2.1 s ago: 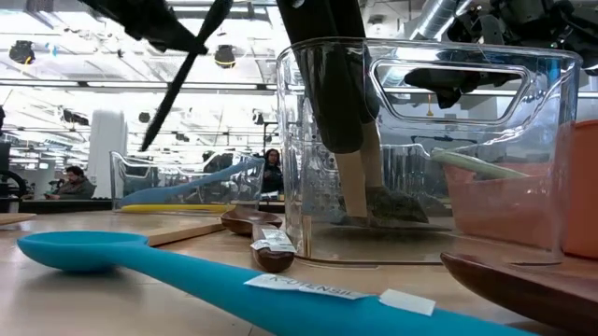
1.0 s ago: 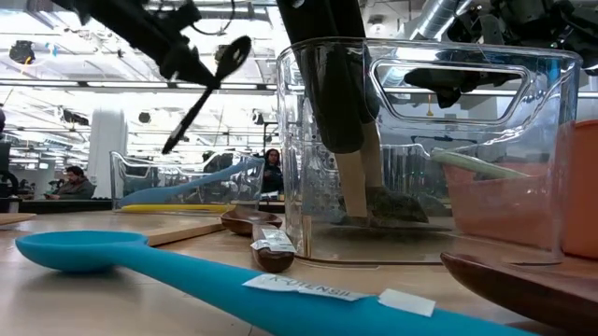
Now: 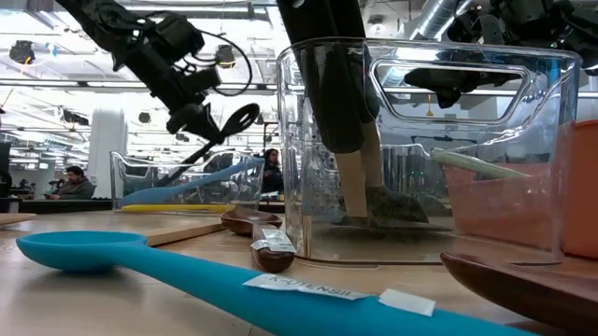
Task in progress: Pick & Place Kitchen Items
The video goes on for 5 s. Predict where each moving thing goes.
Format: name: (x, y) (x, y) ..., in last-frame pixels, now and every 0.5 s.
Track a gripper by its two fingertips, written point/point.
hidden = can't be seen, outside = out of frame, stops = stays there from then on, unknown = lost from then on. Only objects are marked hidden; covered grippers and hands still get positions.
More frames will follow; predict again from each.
black slotted spoon: (211, 145) (209, 159) (207, 173) stops
robot's left gripper: (222, 139)/(222, 140) (216, 163)/(216, 164) (215, 140)/(216, 146) (211, 60)/(212, 60) (212, 53)/(212, 53) (213, 57)/(214, 57) (214, 57)/(214, 57) (215, 65)/(215, 64) (202, 138)/(203, 137) (216, 117)/(216, 116) (224, 96)/(225, 95)

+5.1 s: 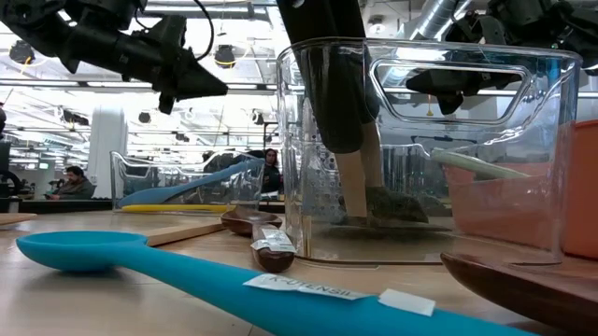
light wooden spoon: (13, 218) (13, 218) (13, 218) (13, 218) (13, 218) (13, 218) (13, 218) (13, 218) (13, 218) (14, 218) (34, 219)
robot's left gripper: (227, 90)/(227, 89) (227, 62)/(227, 60) (208, 19)/(207, 16) outside outside outside outside outside outside outside outside

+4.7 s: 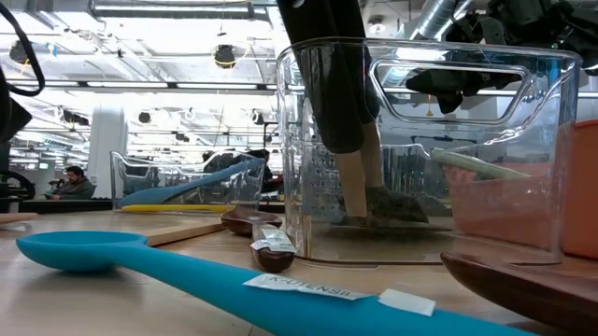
light wooden spoon: (14, 218) (52, 220) (74, 221) (77, 221) (77, 221) (77, 221) (77, 221) (77, 221) (77, 221) (81, 221) (93, 221)
robot's left gripper: outside (19, 232)/(19, 232) (87, 220)/(87, 220) (97, 187)/(97, 187) (94, 207)/(94, 207) (107, 202)/(107, 202) (121, 201)/(121, 201) (119, 201)/(119, 201) (124, 203)/(125, 203) (162, 212)/(162, 212) (172, 209)/(172, 209)
robot's right gripper: (405, 84)/(405, 85) (404, 77)/(404, 78) (403, 62)/(403, 62) (382, 30)/(382, 30) (345, 53)/(345, 53) (349, 40)/(349, 40) (362, 33)/(362, 33) (375, 71)/(375, 71) (381, 57)/(381, 57) stops

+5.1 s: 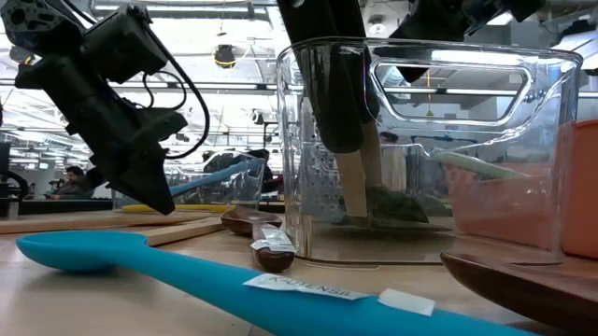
dark wooden spoon with label: (262, 236) (263, 234) (264, 232) (264, 232) (264, 232) (264, 232) (264, 232) (264, 232) (264, 232) (266, 230) (234, 227)
light wooden spoon: (95, 221) (106, 220) (116, 219) stops
light wooden spatula: (196, 229) (201, 231) (206, 232) (206, 232) (206, 232) (206, 232) (206, 232) (206, 232) (206, 232) (224, 235) (227, 233)
robot's left gripper: (171, 210)/(172, 209) (199, 222)/(200, 222) (204, 220)/(204, 219) (212, 211)/(213, 211) (228, 151)/(228, 151) (216, 133)/(216, 133) (213, 146)/(213, 146) (220, 168)/(221, 167) (221, 179)/(240, 164) (230, 226)/(252, 209) (250, 217)/(260, 208)
robot's right gripper: (378, 53)/(378, 53) (377, 52)/(377, 52) (377, 52)/(377, 52) (373, 45)/(373, 45) (366, 33)/(366, 33) (369, 38)/(369, 38) (375, 53)/(375, 53) (382, 65)/(382, 65) (385, 70)/(385, 70) stops

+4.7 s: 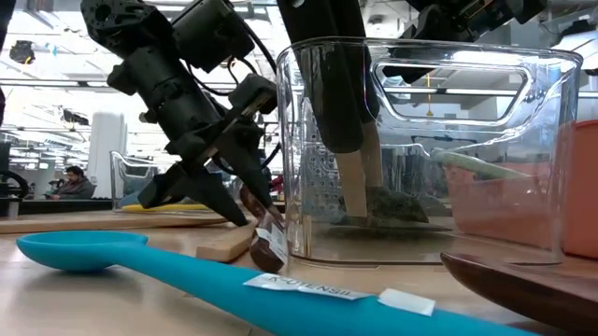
dark wooden spoon with label: (266, 228) (212, 227) (205, 176) (211, 112) (215, 64) (218, 78) (218, 95) (208, 126) (195, 166) (190, 181) (190, 187)
light wooden spatula: (235, 237) (221, 230) (215, 229) (211, 229) stops
teal silicone spoon: (252, 290) (237, 290) (239, 291) (246, 292) (250, 292) (246, 292) (242, 292) stops
clear plastic bin with knives: (426, 153) (430, 152) (434, 153) (439, 153) stops
robot's left gripper: (245, 221)/(265, 204) (254, 211)/(255, 210) (261, 150)/(261, 150) (243, 61)/(243, 61) (215, 27)/(215, 27) (224, 42)/(224, 42) (233, 58)/(233, 58) (220, 93)/(220, 93) (221, 141)/(221, 141) (225, 162)/(225, 162) (230, 157)/(233, 157)
robot's right gripper: (386, 71)/(386, 71) (386, 71)/(386, 71) (386, 71)/(386, 71) (384, 68)/(384, 68) (382, 66)/(382, 66) (381, 66)/(381, 66) (380, 77)/(380, 77) (380, 77)/(380, 77) (379, 76)/(379, 76) (379, 76)/(379, 76) (385, 83)/(385, 83)

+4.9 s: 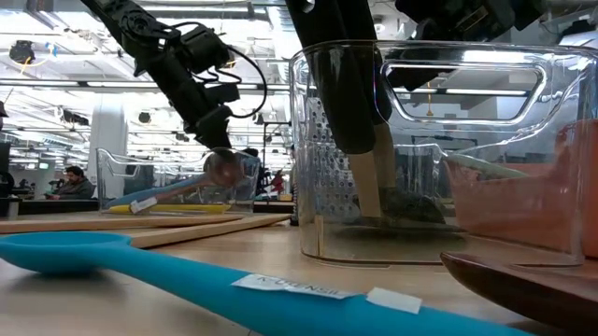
dark wooden spoon with label: (192, 184) (182, 200) (178, 206) stops
robot's left gripper: (230, 157)/(233, 158) (232, 139)/(236, 140) (231, 68)/(233, 65) (241, 51)/(241, 51) (231, 75)/(231, 75) (220, 63)/(220, 62) (170, 126)/(170, 126) (150, 158)/(150, 158) stops
robot's right gripper: (385, 83)/(385, 83) (384, 83)/(384, 83) (383, 80)/(383, 80) (382, 80)/(382, 80) (380, 78)/(380, 78) (362, 27)/(362, 27) (302, 41)/(302, 41) (269, 24)/(269, 24) (228, 67)/(228, 67) (215, 116)/(215, 116) (203, 161)/(203, 161)

